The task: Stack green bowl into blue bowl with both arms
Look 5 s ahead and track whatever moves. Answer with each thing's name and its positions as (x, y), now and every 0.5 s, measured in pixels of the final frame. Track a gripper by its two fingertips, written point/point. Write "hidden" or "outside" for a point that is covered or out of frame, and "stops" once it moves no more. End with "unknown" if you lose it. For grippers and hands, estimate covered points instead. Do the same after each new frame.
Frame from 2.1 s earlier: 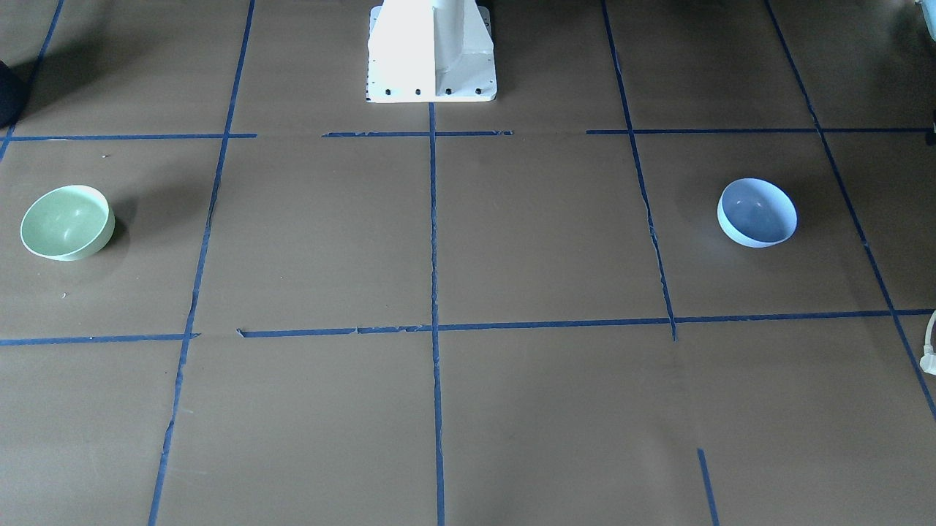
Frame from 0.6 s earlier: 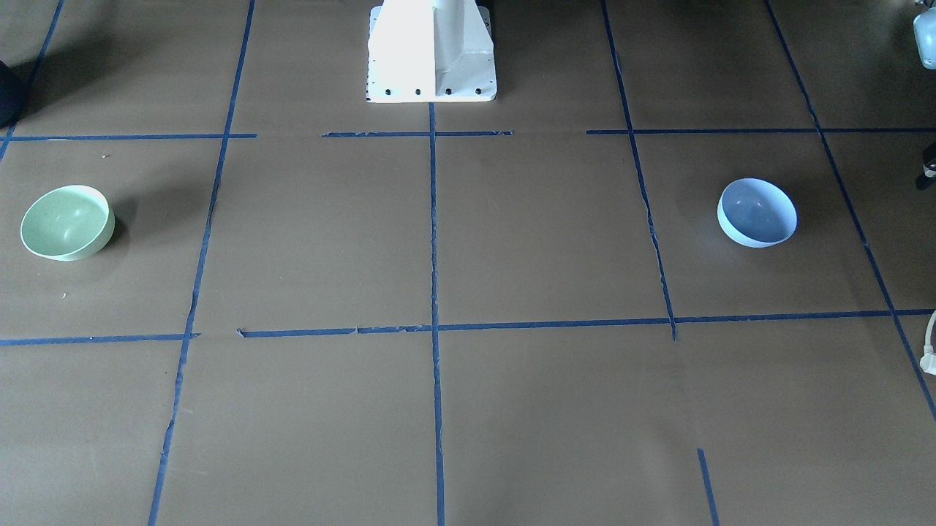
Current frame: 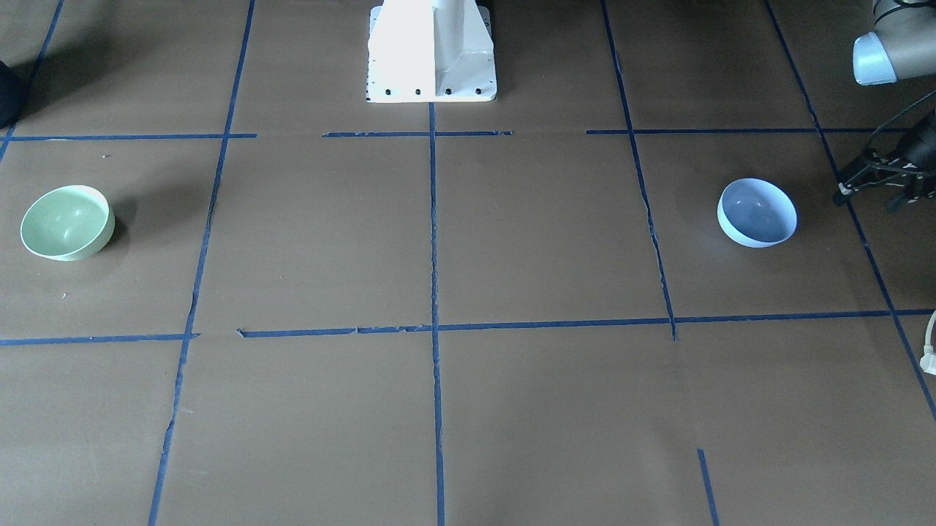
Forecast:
blue bowl: (756, 213) (756, 213) (741, 217) (694, 227) (644, 236) (561, 228) (478, 220) (425, 216) (435, 221) stops
robot's left gripper: (883, 211)/(835, 205) (813, 218)/(772, 213) (788, 220)/(763, 217) (763, 224)/(761, 224) (660, 242)/(657, 242) (502, 218)/(500, 218) (453, 215)/(451, 215) (457, 219)/(455, 219) (482, 226)/(467, 227) (623, 220)/(573, 216) (863, 214)/(802, 200)

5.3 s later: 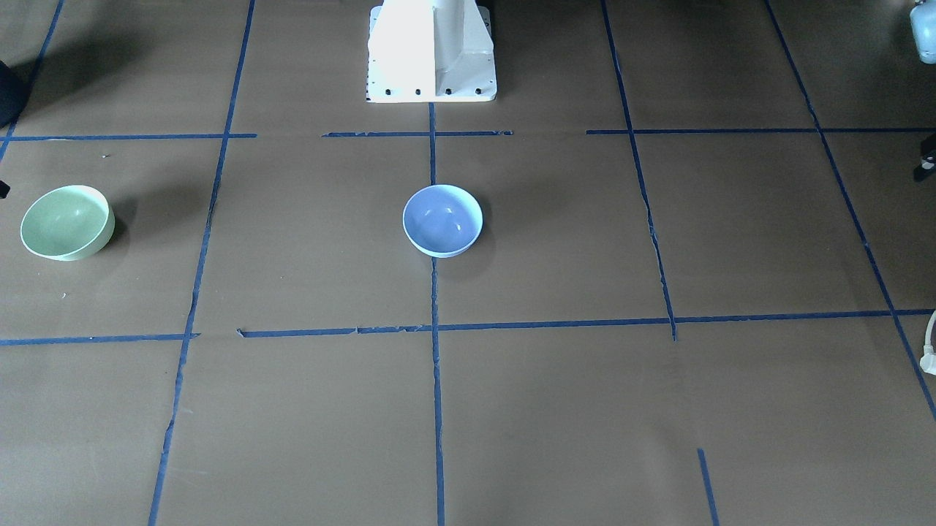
green bowl: (67, 224) (67, 224) (79, 222) (98, 221) (132, 219) (291, 216) (366, 214) (408, 213) (442, 212) stops
robot's left gripper: outside/(914, 180) outside stops
robot's right gripper: (8, 196)/outside (35, 210)/outside (50, 225)/(20, 227) (57, 225)/(53, 226) (103, 228)/(101, 228) (246, 218)/(243, 218) (393, 202)/(391, 201) (415, 195)/(413, 194) (413, 201)/(410, 200) (419, 213)/(388, 204) (300, 265)/(245, 256)

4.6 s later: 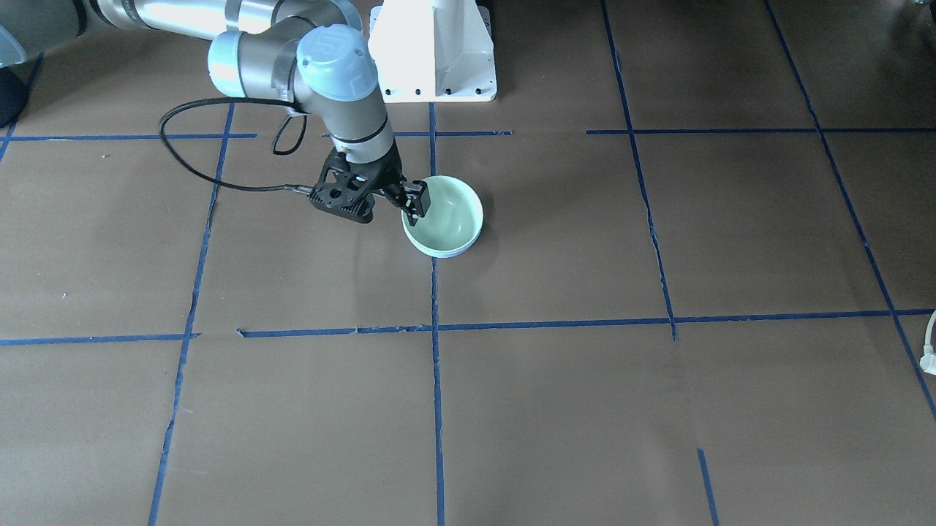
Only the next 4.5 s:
robot's right gripper: (413, 219)/(376, 208) (259, 274)/(202, 267) (12, 272)/outside outside outside stops

